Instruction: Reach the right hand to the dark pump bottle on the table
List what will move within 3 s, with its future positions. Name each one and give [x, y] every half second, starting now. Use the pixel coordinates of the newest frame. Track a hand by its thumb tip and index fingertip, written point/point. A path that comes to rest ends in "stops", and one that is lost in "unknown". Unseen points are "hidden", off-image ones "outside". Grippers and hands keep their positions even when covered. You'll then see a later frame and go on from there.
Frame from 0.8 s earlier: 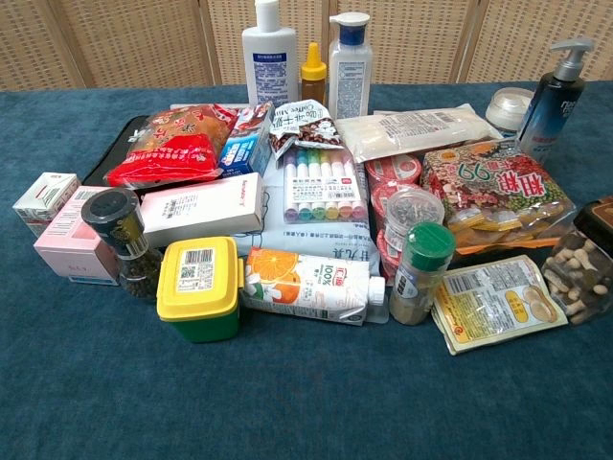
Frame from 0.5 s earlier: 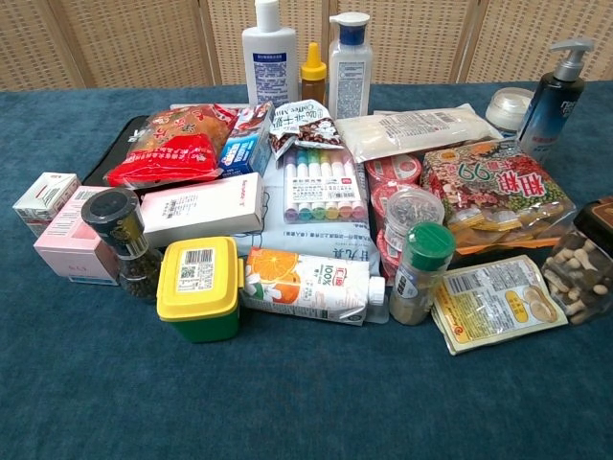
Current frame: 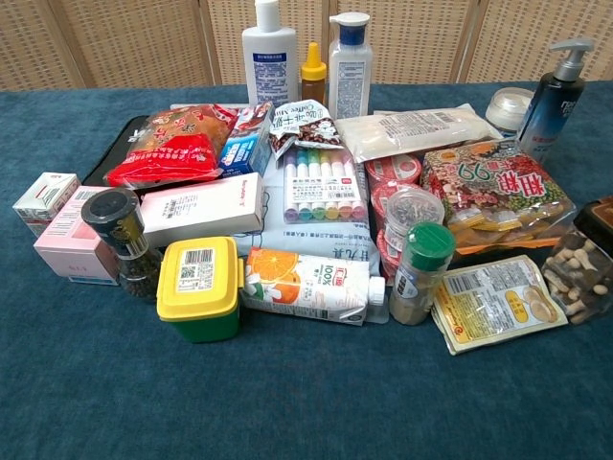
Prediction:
dark pump bottle: [553, 108] [553, 108] [553, 108] [553, 108] [556, 108] [570, 111] [573, 81]
right robot hand: outside outside [588, 117]/[587, 81] [555, 110]/[564, 75] [543, 110]/[547, 77] [563, 106]/[565, 77] [584, 59]/[588, 34]

